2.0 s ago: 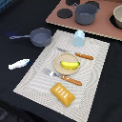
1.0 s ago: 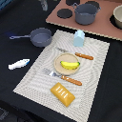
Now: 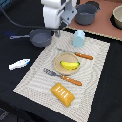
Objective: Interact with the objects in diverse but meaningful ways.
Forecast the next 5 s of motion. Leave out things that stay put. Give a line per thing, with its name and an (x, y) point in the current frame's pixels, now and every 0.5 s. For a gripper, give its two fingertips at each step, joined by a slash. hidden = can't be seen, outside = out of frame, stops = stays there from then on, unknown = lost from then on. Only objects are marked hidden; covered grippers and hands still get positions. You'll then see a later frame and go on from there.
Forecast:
yellow toy banana: (70, 65) (70, 65) (70, 65) (70, 65) (70, 65) (70, 65) (71, 65) (72, 64) (70, 62) (62, 60) (49, 63)
gripper: (59, 32)/(67, 22) (60, 47)/(69, 36) (64, 58)/(72, 46) (68, 66)/(74, 53) (68, 66)/(73, 54) (66, 68)/(72, 56) (68, 67)/(72, 58) (70, 64)/(71, 61) (70, 59)/(71, 56) (60, 58)/(62, 55) (46, 61)/(48, 57)

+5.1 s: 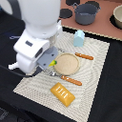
yellow toy banana: (46, 64) (34, 74) (36, 74) (37, 73) (38, 73) stops
gripper: (43, 61)/(45, 58) (30, 72)/(34, 69) (29, 76)/(33, 73) (23, 79)/(37, 66) (17, 72)/(33, 58) (12, 64)/(27, 52) (13, 66)/(23, 52) (14, 67)/(20, 53) (17, 69)/(21, 55) (19, 72)/(22, 58) (19, 72)/(22, 61)

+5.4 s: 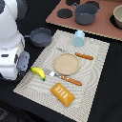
white and blue toy fish: hidden hidden (21, 56) (35, 52) (43, 50) (43, 53) (45, 56) stops
gripper: (20, 69)/(21, 64) (21, 64)/(21, 59) (26, 56)/(26, 51) (42, 50)/(41, 46) (49, 48)/(47, 44) (48, 51)/(46, 47) (50, 54)/(45, 44) (56, 47)/(51, 36) (70, 37)/(62, 27) (83, 28)/(73, 18) (86, 34)/(80, 22)

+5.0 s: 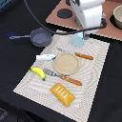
light blue milk carton: (79, 39) (79, 39) (79, 39) (79, 39) (79, 39) (79, 39) (79, 39) (79, 38) (76, 36) (70, 32) (62, 28)
gripper: (86, 34)/(80, 22) (86, 32)/(86, 19) (87, 35)/(87, 22) (85, 37)/(85, 25) (85, 37)/(84, 25) (83, 39)/(83, 27) (81, 41)/(82, 29) (81, 39)/(82, 31) (79, 38)/(81, 30) (72, 30)/(76, 24) (62, 26)/(67, 20)

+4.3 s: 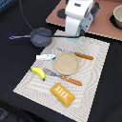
light blue milk carton: (73, 34) (65, 29) (58, 26) (50, 23) (38, 32) (25, 40) (13, 56) (10, 67) (11, 73) (12, 75) (12, 75)
gripper: (76, 33)/(79, 26) (66, 27)/(71, 21) (58, 25)/(63, 19) (50, 20)/(56, 14) (39, 24)/(46, 17) (23, 38)/(30, 30) (7, 56)/(16, 47) (4, 69)/(13, 60) (1, 75)/(14, 62) (3, 71)/(17, 56) (27, 59)/(32, 45)

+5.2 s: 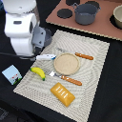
gripper: (33, 56)/(36, 42) (37, 49)/(42, 36) (41, 41)/(47, 29) (41, 37)/(47, 26) (40, 39)/(48, 28) (36, 39)/(44, 29) (32, 40)/(40, 31) (28, 42)/(39, 34) (26, 43)/(38, 36) (27, 43)/(35, 39) (30, 41)/(31, 41)

